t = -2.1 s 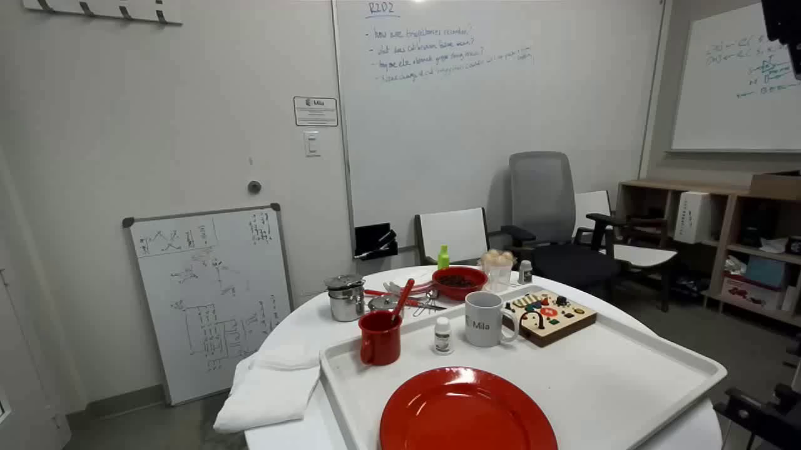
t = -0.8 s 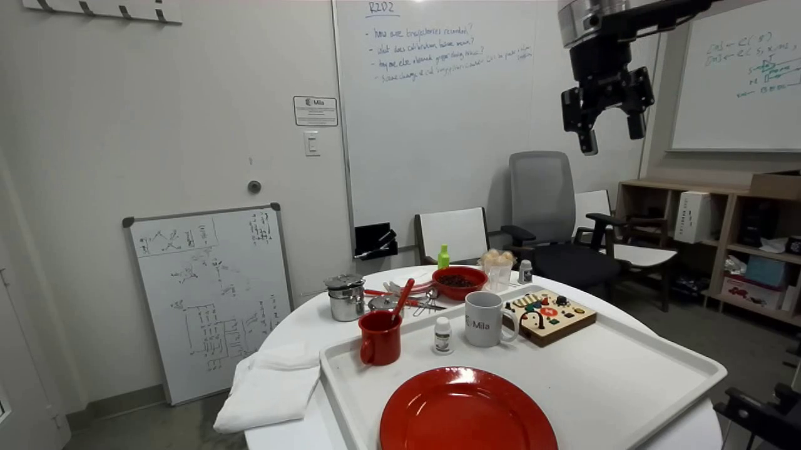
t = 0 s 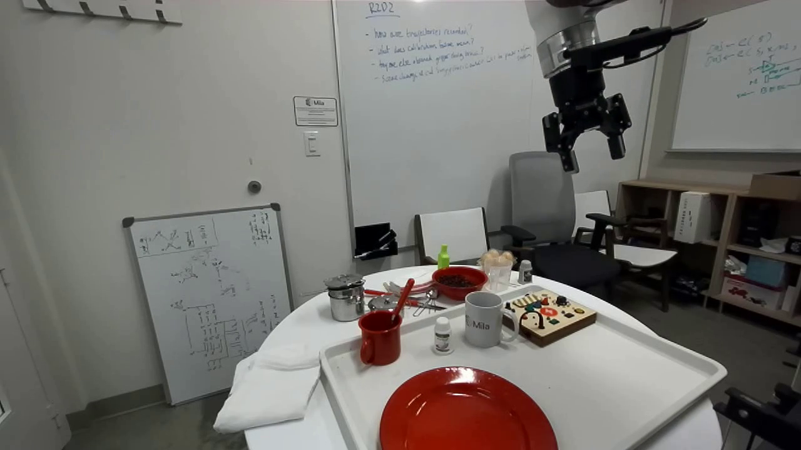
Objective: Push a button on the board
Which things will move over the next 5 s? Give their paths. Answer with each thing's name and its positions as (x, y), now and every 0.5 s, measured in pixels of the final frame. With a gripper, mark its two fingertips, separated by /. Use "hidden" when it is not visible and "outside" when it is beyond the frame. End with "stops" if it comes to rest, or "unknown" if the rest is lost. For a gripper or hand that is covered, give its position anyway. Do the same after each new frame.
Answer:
gripper: (616, 159)/(574, 174) (579, 207)/(538, 215) (549, 245)/(517, 249) (531, 258)/(523, 259) (529, 259)/(524, 259) (528, 269)/(523, 270) (517, 287)/(513, 287) (520, 290)/(516, 290) (526, 288)/(508, 288) (519, 290)/(516, 290) (527, 297)/(523, 297)

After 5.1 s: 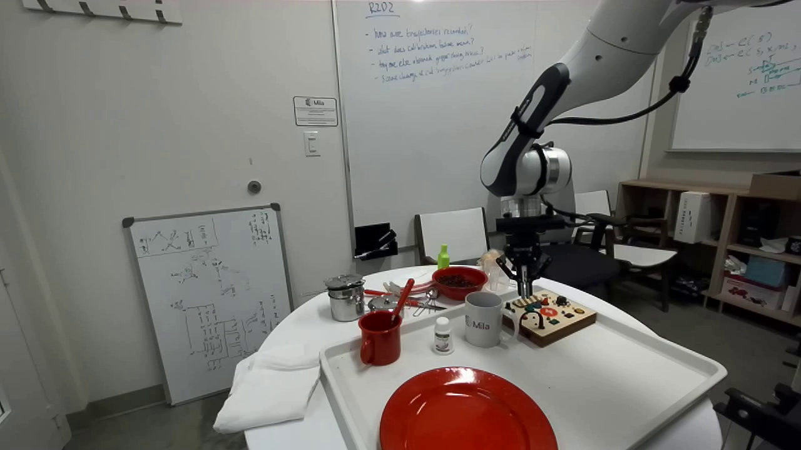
gripper: (528, 298)/(524, 298) (528, 300)/(524, 300) (530, 308)/(525, 308) (529, 313)/(525, 313) (528, 314)/(524, 314) (527, 316)/(523, 316) (527, 317)/(523, 317) stops

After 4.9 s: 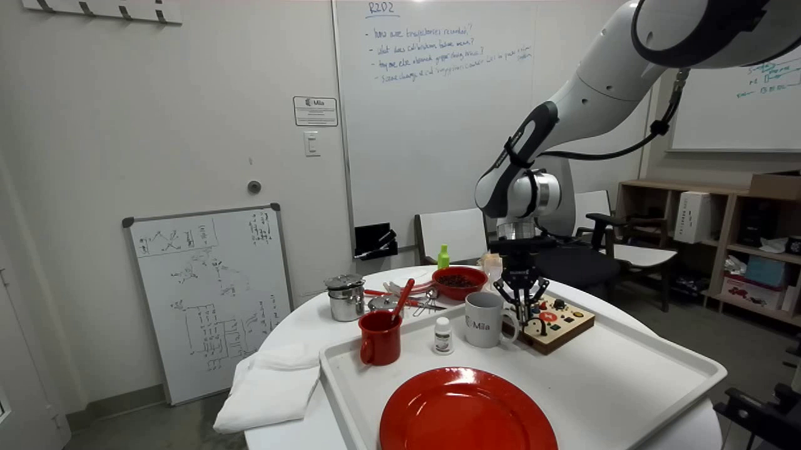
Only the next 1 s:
gripper: (528, 323)/(523, 323) (525, 287)/(521, 287) (530, 243)/(520, 242)

